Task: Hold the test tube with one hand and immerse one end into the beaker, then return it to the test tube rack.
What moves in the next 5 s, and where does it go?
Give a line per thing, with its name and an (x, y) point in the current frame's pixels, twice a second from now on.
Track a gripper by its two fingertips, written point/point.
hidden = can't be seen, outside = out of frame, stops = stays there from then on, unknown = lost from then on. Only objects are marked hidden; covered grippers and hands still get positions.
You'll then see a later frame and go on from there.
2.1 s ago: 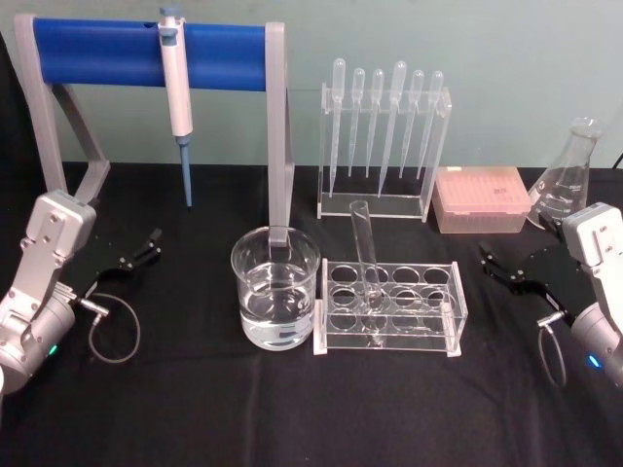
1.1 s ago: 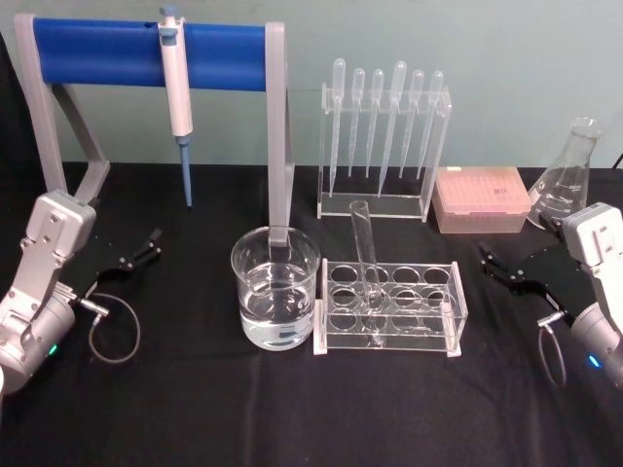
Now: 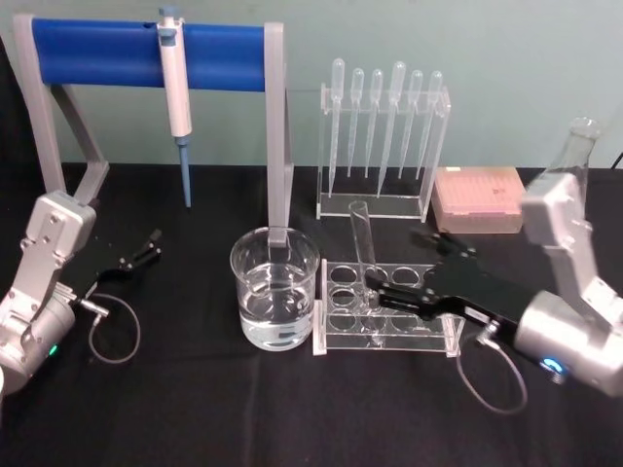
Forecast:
glass test tube: (368, 274) (368, 274) (371, 272) (379, 249) (385, 217) (388, 212) stops
robot's right gripper: (371, 282)/(414, 240) (334, 273)/(372, 231) (341, 258)/(363, 235) (358, 231)/(369, 221) (368, 188)/(380, 177) stops

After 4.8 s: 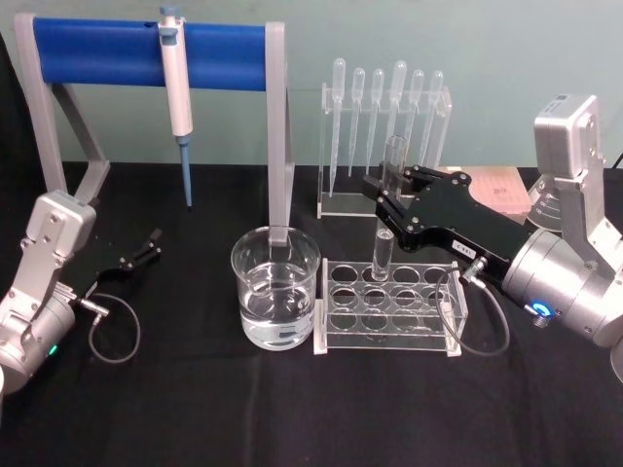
glass test tube: (388, 209) (388, 209) (388, 209) (384, 203) (335, 181) (289, 192) (277, 230) (277, 246) stops
robot's right gripper: (368, 188)/(381, 177) (368, 188)/(381, 177) (368, 188)/(381, 177) (369, 188)/(381, 177) (313, 149)/(326, 136) (265, 169)/(277, 158) (254, 219)/(265, 208) (257, 228)/(267, 217) stops

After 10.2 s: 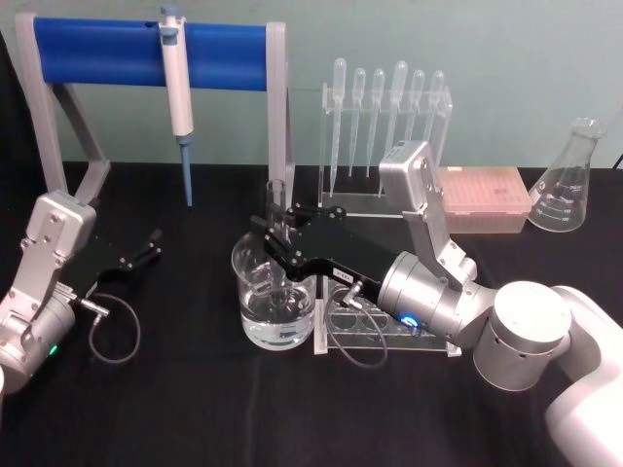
glass test tube: (277, 247) (277, 247) (277, 247) (277, 247) (277, 247) (277, 247) (277, 247) (277, 247) (276, 238) (272, 215) (321, 185)
robot's right gripper: (257, 227)/(267, 216) (257, 227)/(268, 216) (257, 227)/(268, 216) (257, 227)/(268, 216) (257, 227)/(268, 216) (257, 227)/(268, 216) (257, 227)/(268, 216) (257, 227)/(267, 216) (257, 227)/(268, 216) (251, 203)/(262, 191) (274, 132)/(286, 118)

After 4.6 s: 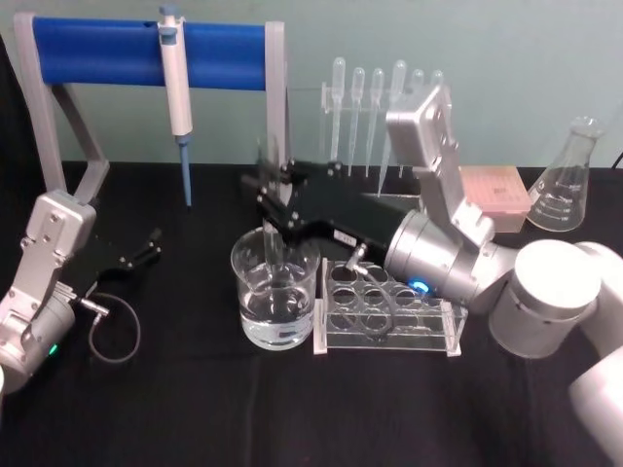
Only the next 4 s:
glass test tube: (272, 210) (333, 178) (374, 193) (388, 228) (385, 248) (382, 264) (380, 277) (378, 286) (377, 294)
robot's right gripper: (248, 189)/(259, 176) (294, 127)/(307, 114) (362, 175)/(375, 164) (371, 210)/(383, 199) (367, 226)/(379, 215) (364, 245)/(375, 234) (360, 259)/(371, 248) (367, 287)/(396, 258) (464, 294)/(522, 260)

